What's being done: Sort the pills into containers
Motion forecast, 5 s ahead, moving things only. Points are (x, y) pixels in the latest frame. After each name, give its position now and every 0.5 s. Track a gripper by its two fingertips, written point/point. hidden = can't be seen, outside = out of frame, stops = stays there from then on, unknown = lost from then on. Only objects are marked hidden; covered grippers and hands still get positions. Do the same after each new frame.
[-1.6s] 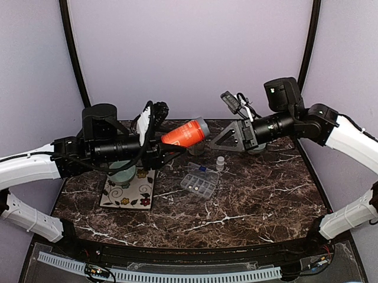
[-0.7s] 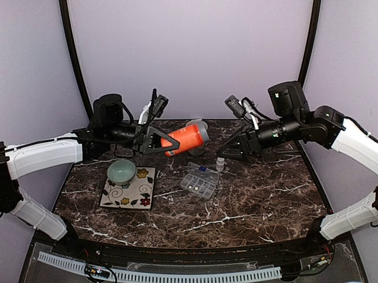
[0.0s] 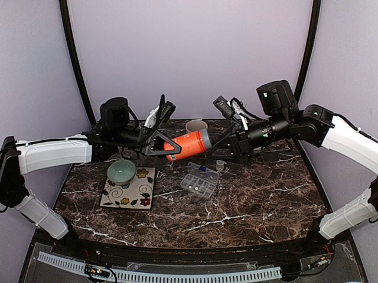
orange pill bottle with grey cap: (188, 144) (187, 146) (186, 147) (185, 148) (183, 147) (183, 148) (184, 149) (184, 149) (183, 148) (181, 147) (180, 147)
robot's left gripper: (185, 152)/(179, 151) (185, 155)/(179, 152) (185, 156)/(178, 153) (185, 154)/(179, 154) (185, 154)/(182, 160) (179, 149)/(179, 158) (178, 146)/(185, 162) (176, 146)/(187, 163) (175, 143)/(185, 161) stops
robot's right gripper: (207, 156)/(212, 146) (202, 152)/(206, 143) (202, 152)/(204, 146) (200, 152)/(204, 147) (200, 153)/(205, 151) (193, 146)/(199, 147) (193, 143)/(199, 147) (192, 144)/(199, 149) (191, 141)/(197, 146) (188, 141)/(194, 146) (186, 138)/(190, 144)

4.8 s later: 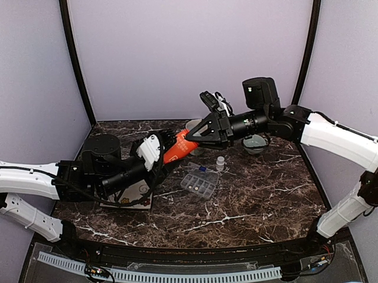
orange pill bottle with grey cap: (180, 147) (180, 148) (181, 149) (182, 150) (195, 154) (221, 149) (244, 160) (246, 165) stops
robot's left gripper: (172, 142)/(183, 160) (173, 142)/(184, 160) (173, 143)/(185, 160) (174, 139)/(189, 161) (170, 133)/(187, 156) (165, 133)/(184, 151) (162, 142)/(180, 156) (163, 148)/(181, 160) (164, 150)/(182, 162) stops
robot's right gripper: (187, 138)/(191, 144) (186, 139)/(190, 144) (186, 139)/(190, 144) (186, 144)/(192, 148) (193, 148)/(202, 150) (219, 143)/(231, 142) (242, 156)/(254, 152) (242, 164)/(253, 161) (241, 162)/(252, 160) (240, 161)/(254, 158) (240, 154)/(256, 151)

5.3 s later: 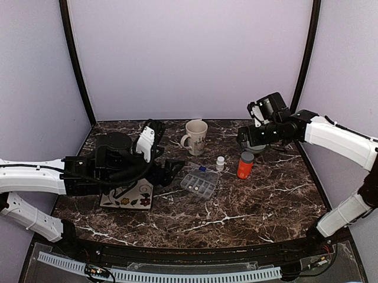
robot's left gripper: (164, 150)/(184, 163) (158, 132)/(183, 144) (162, 127)/(187, 132) (157, 139)/(179, 146) (158, 135)/(179, 140) (158, 135)/(179, 141) (157, 136)/(178, 141) (157, 137)/(177, 141) (157, 139)/(177, 143) stops
robot's right gripper: (238, 139)/(260, 135) (243, 88)/(264, 91) (230, 90)/(244, 90) (217, 138)/(232, 135) (215, 148)/(229, 145) (215, 156)/(229, 153) (216, 160)/(228, 158) (217, 160)/(225, 158) stops

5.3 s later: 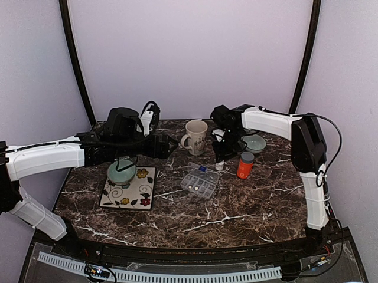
small white pill bottle: (220, 163) (220, 134) (208, 129) (199, 125) (195, 124) (192, 125) (192, 129) (191, 135) (190, 136) (190, 136) (189, 133)
small white bottle cap: (220, 159) (224, 128) (214, 126) (206, 124) (202, 122) (200, 123) (199, 128) (198, 133) (198, 135) (198, 135) (197, 131)
robot's left gripper: (157, 140)/(177, 144) (164, 137)/(180, 139) (184, 133)/(189, 133) (190, 133)/(190, 132) (190, 129)/(189, 128) (190, 129)/(189, 128) (189, 133)/(187, 132) (188, 140)/(184, 137) (187, 143)/(183, 138) (186, 139)/(180, 136) (186, 137)/(182, 136)
robot's right gripper: (219, 161)/(224, 160) (220, 131)/(226, 131) (212, 128)/(216, 130) (205, 123)/(208, 125) (201, 122)/(203, 125) (198, 122)/(200, 125) (198, 128)/(199, 129) (197, 137)/(199, 134) (197, 141)/(199, 136) (202, 148)/(209, 134) (207, 142)/(217, 131)

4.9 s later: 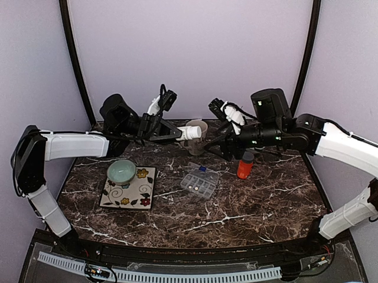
robot's right gripper: (205, 147)/(214, 134) (215, 128)/(224, 129) (208, 122)/(213, 132) (203, 123)/(207, 134) (196, 124)/(200, 134) (193, 127)/(196, 136) (194, 129)/(196, 135) (195, 133)/(197, 133) (198, 134)/(199, 132) (198, 138)/(200, 134) (198, 142)/(203, 135)

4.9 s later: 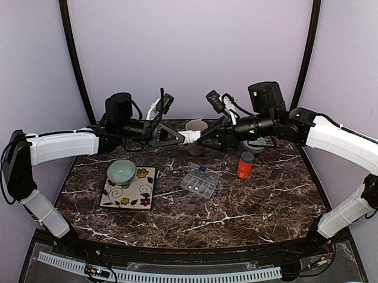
small white bottle cap: (197, 136) (198, 136) (198, 137) (197, 133) (197, 133) (198, 131) (198, 131) (198, 132) (198, 132) (201, 131) (206, 129)
robot's right gripper: (198, 142)/(203, 134) (202, 139)/(206, 132) (205, 128)/(209, 128) (203, 124)/(207, 133) (201, 126)/(206, 137) (197, 126)/(201, 136) (195, 129)/(199, 137) (195, 131)/(198, 135) (196, 134)/(198, 135) (201, 133)/(203, 131) (203, 132)/(205, 130)

